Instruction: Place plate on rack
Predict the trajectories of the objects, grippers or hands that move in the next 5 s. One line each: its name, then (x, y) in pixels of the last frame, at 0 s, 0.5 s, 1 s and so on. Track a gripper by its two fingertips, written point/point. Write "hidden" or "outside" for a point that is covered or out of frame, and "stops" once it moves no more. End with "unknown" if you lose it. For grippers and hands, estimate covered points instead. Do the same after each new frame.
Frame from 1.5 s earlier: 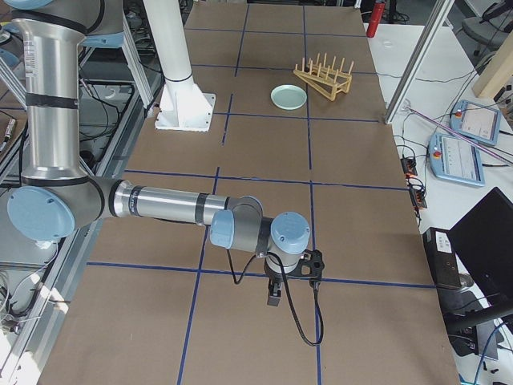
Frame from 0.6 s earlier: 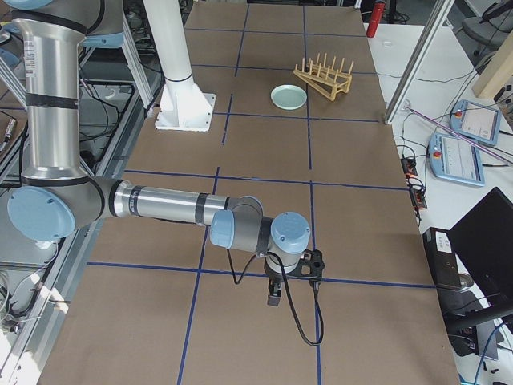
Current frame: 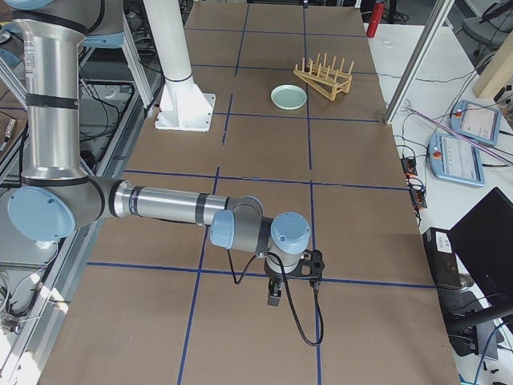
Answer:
robot's left gripper: (305, 7)/(304, 13) (294, 36)/(294, 43) (289, 57)/(289, 67) (285, 78)/(285, 90) (282, 98)/(283, 109) (283, 103)/(284, 113) (285, 104)/(285, 114) (285, 107)/(285, 113) (285, 107)/(285, 113) (285, 110)/(285, 111) (285, 104)/(285, 105)

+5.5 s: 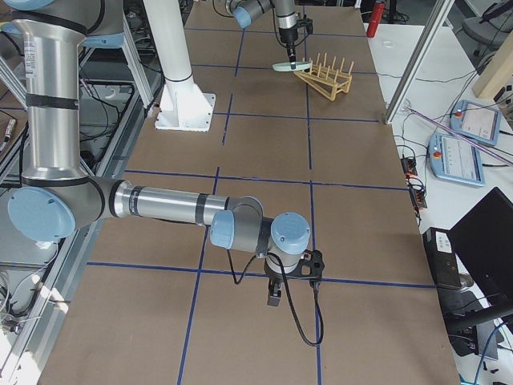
pale green plate: (292, 66) (311, 40) (324, 33) (336, 29) (341, 32) (346, 34) (343, 41) (343, 46) (342, 51) (341, 57) (339, 61)
robot's left gripper: (293, 72)/(293, 72) (313, 41)/(313, 41) (333, 26)/(333, 26) (346, 15)/(346, 15) (358, 13)/(358, 13) (356, 15)/(357, 14) (346, 26)/(346, 26) (344, 33)/(344, 32) (345, 37)/(345, 36) (347, 41)/(347, 40) (345, 46)/(345, 45)

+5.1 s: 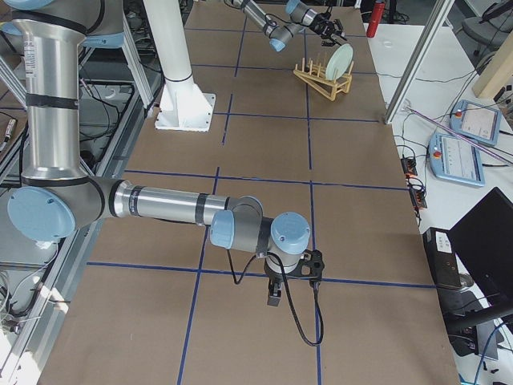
robot's left gripper: (343, 48)/(345, 45) (337, 54)/(346, 39) (337, 50)/(345, 36) (332, 42)/(336, 37) (329, 21)/(327, 25) (330, 3)/(326, 12) outside/(319, 4) outside outside stops

